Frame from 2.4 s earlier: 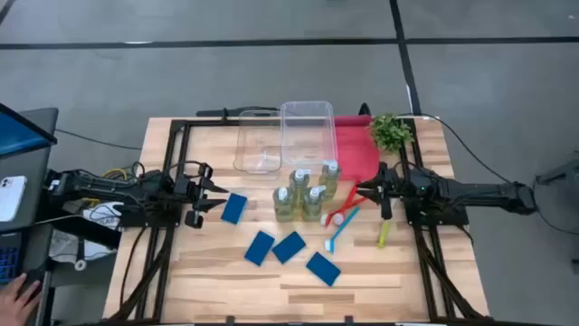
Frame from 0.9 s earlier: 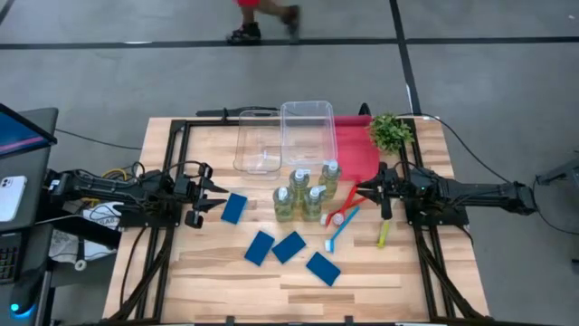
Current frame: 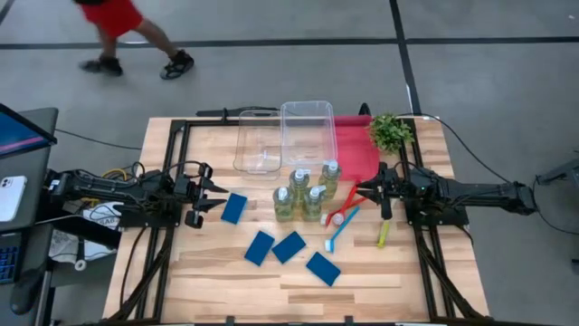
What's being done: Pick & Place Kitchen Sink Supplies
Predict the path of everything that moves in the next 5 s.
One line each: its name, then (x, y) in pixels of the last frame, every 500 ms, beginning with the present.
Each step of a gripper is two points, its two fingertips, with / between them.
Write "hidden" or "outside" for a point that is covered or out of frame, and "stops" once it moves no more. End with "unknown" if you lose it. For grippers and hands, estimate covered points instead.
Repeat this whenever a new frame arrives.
left gripper: (229, 191)/(227, 200) (229, 191)/(227, 200) (222, 182)/(221, 191) (219, 181)/(219, 190) (226, 181)/(227, 190) (233, 174)/(233, 183) (239, 167)/(239, 176) (245, 165)/(246, 174) (249, 176)/(249, 185) (250, 174)/(250, 183) (253, 173)/(253, 182)
right gripper: (356, 185)/(356, 191) (356, 185)/(356, 191) (356, 185)/(356, 191) (356, 183)/(356, 190) (356, 181)/(356, 187) (357, 173)/(357, 180) (359, 166)/(359, 172) (356, 163)/(356, 170) (349, 167)/(348, 174) (351, 169)/(349, 175) (348, 166)/(346, 172)

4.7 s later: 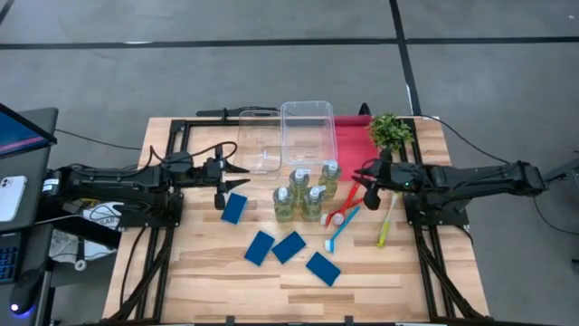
right gripper: (353, 171)/(351, 176) (346, 164)/(344, 171) (345, 166)/(343, 173) (345, 161)/(343, 168) (345, 158)/(341, 168) (342, 155)/(337, 168) (338, 153)/(332, 166) (328, 155)/(324, 169) (323, 155)/(319, 167) stops

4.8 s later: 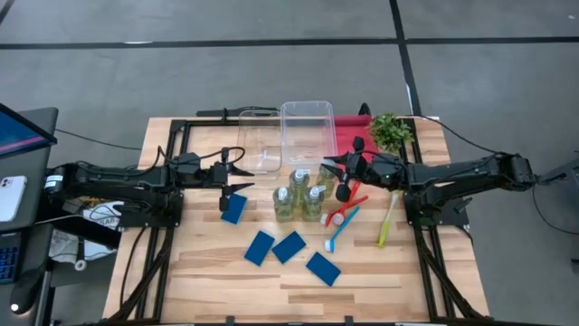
yellow soap pump bottle: (327, 179) (327, 177) (328, 177) (332, 169) (338, 154) (337, 134) (318, 116) (304, 116) (300, 121) (300, 126) (302, 131)
right gripper: (323, 157)/(320, 164) (325, 157)/(322, 163) (326, 156)/(323, 162) (329, 148)/(326, 155) (337, 130)/(334, 136) (336, 106)/(332, 113) (312, 89)/(307, 96) (295, 89)/(291, 95) (291, 95)/(287, 101) (291, 100)/(287, 106) (291, 104)/(287, 110)

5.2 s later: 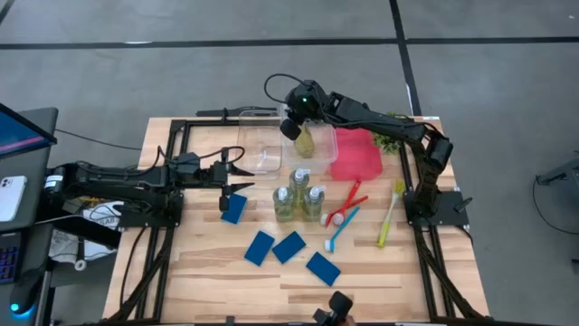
right gripper: (291, 106)/(287, 111) (296, 105)/(287, 111) (300, 104)/(286, 110) (301, 101)/(288, 108) (310, 106)/(304, 115) (332, 144)/(328, 154) (337, 173)/(335, 183) (329, 189)/(327, 198) (323, 188)/(319, 198) (320, 185)/(315, 198) (315, 183)/(310, 199)

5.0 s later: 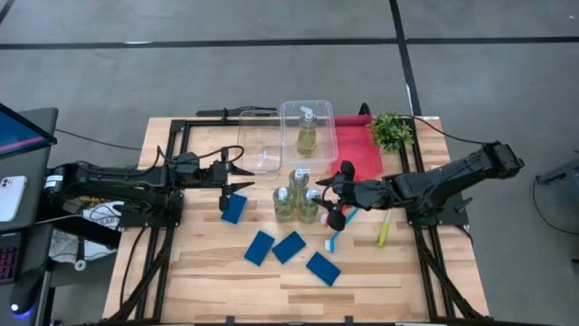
yellow soap pump bottle: (308, 206) (308, 206) (308, 206) (307, 207) (307, 207) (309, 202) (312, 192) (316, 182) (323, 162) (328, 148) (325, 139)
right gripper: (315, 183)/(310, 199) (307, 186)/(301, 201) (304, 185)/(299, 200) (302, 187)/(299, 200) (301, 189)/(298, 200) (302, 184)/(300, 194) (305, 173)/(303, 183) (308, 162)/(306, 172) (317, 140)/(314, 151) (324, 124)/(319, 134) (322, 113)/(316, 122)

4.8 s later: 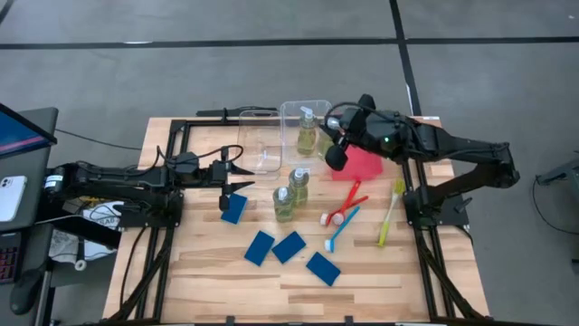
yellow soap pump bottle: (328, 141) (321, 137) (318, 137) (316, 140) (319, 141) (320, 142) (320, 144) stops
right gripper: (326, 115)/(319, 125) (317, 110)/(312, 119) (312, 112)/(307, 120) (304, 118)/(300, 126) (307, 118)/(303, 127) (309, 121)/(305, 129) (312, 129)/(308, 137) (314, 136)/(310, 144) (315, 135)/(311, 146) (317, 127)/(311, 140) (319, 115)/(311, 131)

